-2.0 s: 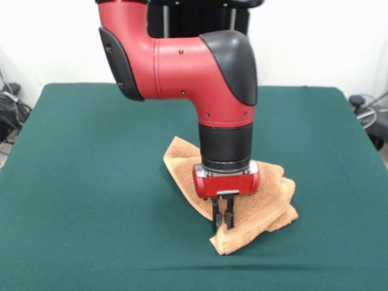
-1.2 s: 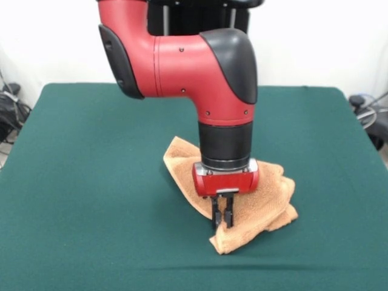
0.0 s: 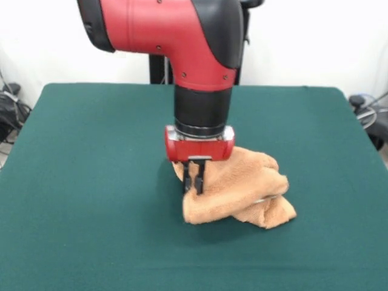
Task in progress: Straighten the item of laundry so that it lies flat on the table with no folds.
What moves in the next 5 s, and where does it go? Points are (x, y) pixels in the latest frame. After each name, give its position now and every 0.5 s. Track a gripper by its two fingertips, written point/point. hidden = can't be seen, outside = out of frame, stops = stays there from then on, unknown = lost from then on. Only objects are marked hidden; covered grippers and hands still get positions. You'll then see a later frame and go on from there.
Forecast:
orange towel: (235, 187) (212, 178) (179, 179) (153, 178) (145, 174) (141, 166) (137, 157) (131, 161) (129, 167) stops
gripper: (198, 196)/(198, 196) (159, 175)/(159, 175) (114, 149)/(113, 149) (86, 125)/(86, 125) (85, 114)/(85, 114) (88, 104)/(88, 104) (91, 85)/(91, 85) (89, 90)/(82, 89) (100, 94)/(78, 92) (104, 93)/(82, 91) (133, 103)/(110, 102)

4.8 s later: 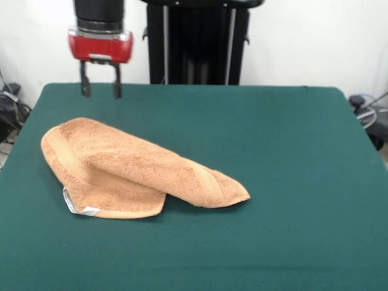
orange towel: (129, 170) (129, 170) (129, 171) (126, 174) (125, 176) stops
gripper: (114, 96)/(91, 94) (166, 123)/(144, 124) (174, 155)/(152, 157) (152, 167)/(130, 168) (135, 152)/(112, 153) (112, 138)/(86, 137) (118, 150)/(90, 149) (154, 180)/(126, 181) (159, 199)/(132, 200) (149, 204)/(123, 205) (145, 214)/(121, 215)

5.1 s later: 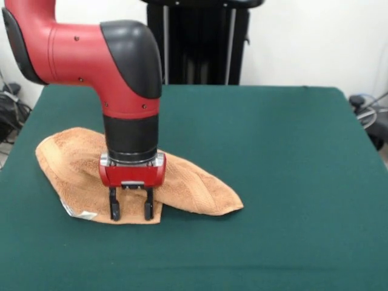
orange towel: (125, 177) (125, 179) (124, 183) (121, 193) (119, 197) (116, 202) (113, 206) stops
gripper: (147, 220)/(122, 221) (146, 225)/(121, 226) (136, 239)/(134, 239) (126, 260)/(126, 260) (121, 269)/(121, 269) (113, 281)/(113, 281) (111, 285)/(111, 285) (117, 286)/(117, 286) outside (112, 281)/(87, 285) (127, 277)/(81, 285)

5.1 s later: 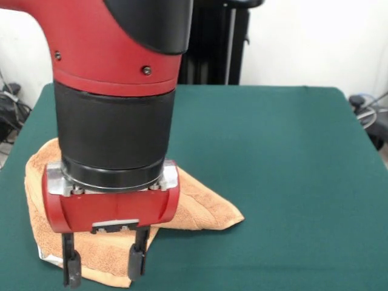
gripper: (130, 279)/(84, 286) (166, 275)/(127, 284) (186, 252)/(155, 260) (203, 231)/(177, 239) (226, 193)/(203, 198) (261, 153)/(237, 155) (268, 149)/(244, 150) (286, 149)/(263, 149) (298, 150)/(276, 150) (267, 156)/(244, 155) (211, 156)/(189, 153)

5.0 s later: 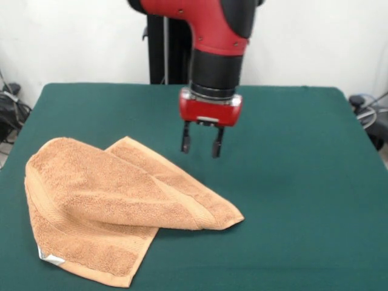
gripper: (209, 156)/(187, 153) (205, 164)/(184, 162) (215, 168)/(194, 167) (215, 168)/(194, 168) (215, 167)/(194, 167) (219, 157)/(198, 157) (230, 154)/(208, 154) (223, 174)/(202, 174) (216, 177)/(195, 178) (216, 176)/(195, 177) (207, 170)/(185, 171)

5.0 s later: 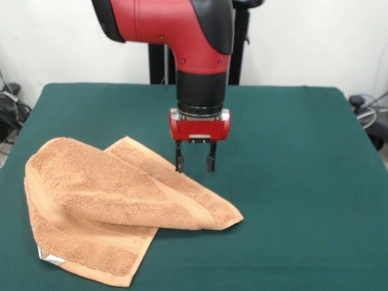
orange towel: (113, 206) (113, 206) (113, 206) (113, 206) (114, 206) (115, 206) (117, 206) (136, 201) (171, 188) (196, 179) (201, 177)
gripper: (209, 171)/(187, 172) (202, 167)/(178, 167) (198, 173)/(176, 173) (198, 181)/(177, 181) (196, 184)/(177, 184) (181, 187)/(181, 187) (182, 186)/(182, 186) (210, 171)/(210, 171) (247, 154)/(246, 154) (265, 140)/(265, 140) (265, 138)/(265, 138)

